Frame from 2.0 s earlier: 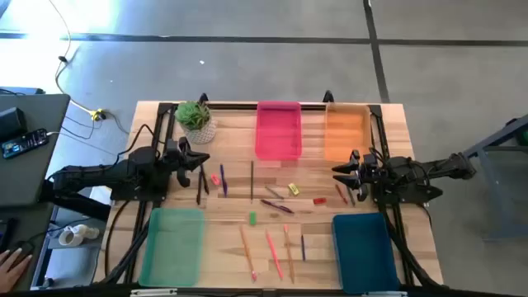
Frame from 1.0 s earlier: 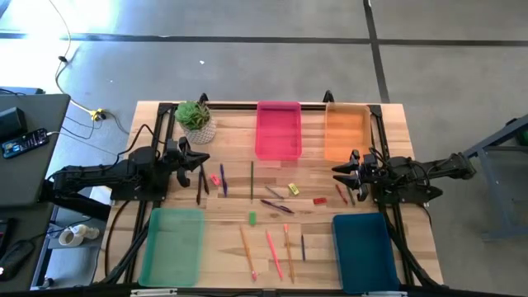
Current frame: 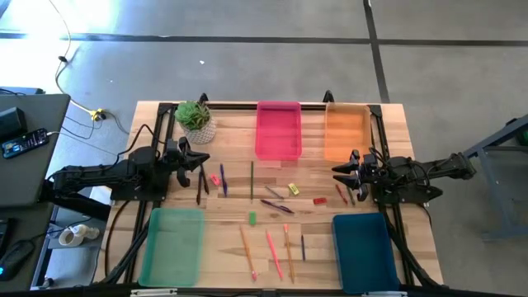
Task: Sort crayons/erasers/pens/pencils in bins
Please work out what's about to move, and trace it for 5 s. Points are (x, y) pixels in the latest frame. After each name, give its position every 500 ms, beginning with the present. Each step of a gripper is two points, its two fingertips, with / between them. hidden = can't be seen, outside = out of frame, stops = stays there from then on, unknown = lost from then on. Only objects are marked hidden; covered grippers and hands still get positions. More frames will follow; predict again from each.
robot's left gripper: (210, 157)/(210, 157) (209, 154)/(209, 154) (209, 153)/(209, 153) (209, 151)/(209, 153) (205, 141)/(205, 144) (204, 136)/(205, 139) (210, 147)/(213, 148) (218, 171)/(222, 172) (217, 186)/(222, 186) (223, 190)/(227, 190) (222, 191)/(227, 191)

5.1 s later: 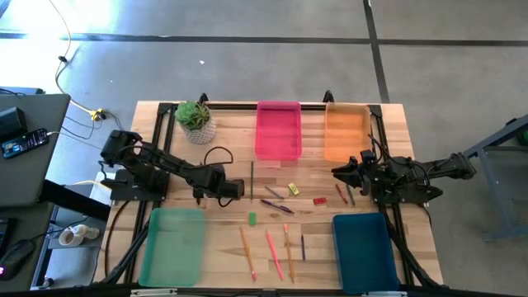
blue pen: hidden hidden (224, 179) (223, 185) (219, 195) (202, 214) (181, 234) stops
robot's left gripper: (222, 191)/(227, 191) (222, 189)/(225, 189) (224, 190)/(225, 190) (225, 193)/(226, 193) (222, 203)/(223, 203) (196, 231)/(197, 231) (171, 247)/(172, 248) (173, 246)/(174, 246) (173, 244)/(177, 246) (175, 244)/(181, 246) (199, 209)/(203, 211)
robot's right gripper: (333, 175)/(332, 171) (333, 175)/(332, 171) (333, 175)/(332, 171) (333, 175)/(332, 171) (334, 174)/(332, 171) (334, 169)/(332, 166) (335, 163)/(334, 160) (339, 159)/(337, 156) (330, 169)/(332, 165) (338, 184)/(342, 180) (340, 191)/(345, 187)

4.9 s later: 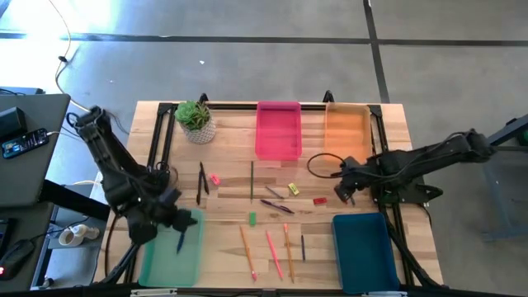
red crayon: (342, 194) (342, 194) (341, 194) (341, 195) (337, 193) (323, 175) (321, 138) (331, 136) (340, 135) (346, 134) (346, 133)
robot's left gripper: (195, 219)/(199, 221) (208, 189)/(212, 191) (211, 179)/(216, 182) (207, 174)/(212, 177) (200, 171)/(205, 175) (200, 170)/(205, 174) (200, 170)/(205, 173) (201, 174)/(207, 175) (214, 180)/(220, 180) (215, 184)/(221, 182) (213, 185)/(219, 182)
robot's right gripper: (339, 189)/(344, 186) (339, 193)/(344, 189) (337, 194)/(342, 190) (337, 194)/(339, 193) (336, 193)/(336, 193) (320, 172)/(320, 172) (328, 138)/(329, 138) (344, 124)/(344, 124) (345, 129)/(345, 129) (343, 134)/(345, 132) (341, 132)/(344, 129)

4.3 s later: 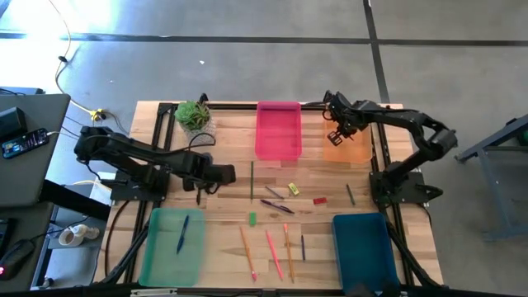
pink eraser: hidden hidden hidden hidden hidden hidden hidden hidden hidden (266, 129) (268, 141)
robot's left gripper: (215, 183)/(221, 182) (214, 185)/(220, 183) (214, 180)/(219, 177) (213, 183)/(219, 179) (212, 185)/(218, 181) (213, 182)/(215, 181) (227, 175)/(229, 174) (254, 149)/(256, 148) (263, 126)/(265, 127) (264, 134)/(266, 135) (264, 145)/(266, 146)
robot's right gripper: (344, 132)/(344, 132) (341, 133)/(345, 130) (341, 132)/(344, 129) (341, 132)/(344, 129) (341, 133)/(344, 129) (342, 128)/(346, 124) (345, 122)/(348, 118) (342, 122)/(346, 118) (329, 131)/(333, 128) (322, 142)/(326, 140) (316, 159)/(320, 157)

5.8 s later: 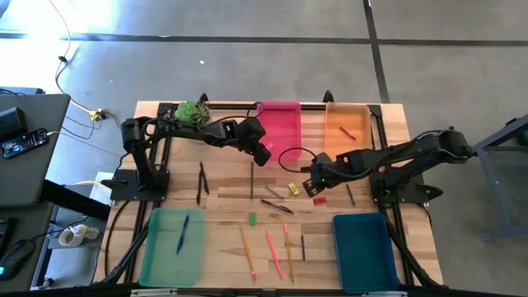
orange pencil: (289, 253) (289, 253) (289, 253) (289, 253) (289, 253) (289, 253) (289, 253) (289, 253) (289, 253) (292, 244) (290, 234)
robot's left gripper: (263, 148)/(266, 152) (264, 145)/(267, 150) (248, 140)/(252, 145) (221, 166)/(225, 171) (200, 175)/(204, 181) (200, 174)/(204, 180) (200, 174)/(203, 181) (200, 174)/(203, 181) (200, 174)/(202, 181) (201, 176)/(202, 183) (205, 176)/(207, 183)
robot's right gripper: (311, 185)/(316, 183) (299, 190)/(303, 188) (300, 188)/(304, 185) (296, 203)/(300, 199) (289, 221)/(293, 217) (286, 227)/(292, 224) (280, 231)/(288, 229) (283, 229)/(288, 228) (287, 227)/(288, 227) (284, 222)/(285, 222) (293, 205)/(293, 205)

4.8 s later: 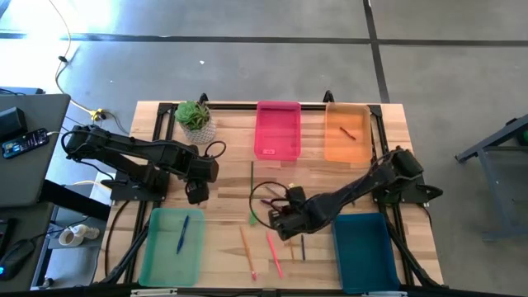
orange pencil: (290, 234) hidden hidden (356, 236) (366, 252) stops
robot's left gripper: (201, 176)/(203, 183) (213, 178)/(216, 184) (220, 177)/(224, 182) (215, 176)/(221, 179) (203, 175)/(210, 177) (196, 178)/(203, 180) (194, 188)/(200, 189) (192, 188)/(198, 189) (193, 189)/(200, 190) (193, 189)/(196, 190) (193, 186)/(194, 186)
robot's right gripper: (285, 211)/(286, 211) (310, 196)/(311, 196) (334, 193)/(335, 192) (342, 219)/(342, 218) (347, 237)/(347, 236) (350, 239)/(350, 238) (350, 238)/(350, 238) (348, 240)/(351, 236) (346, 242)/(351, 237) (343, 243)/(348, 238) (341, 239)/(345, 235)

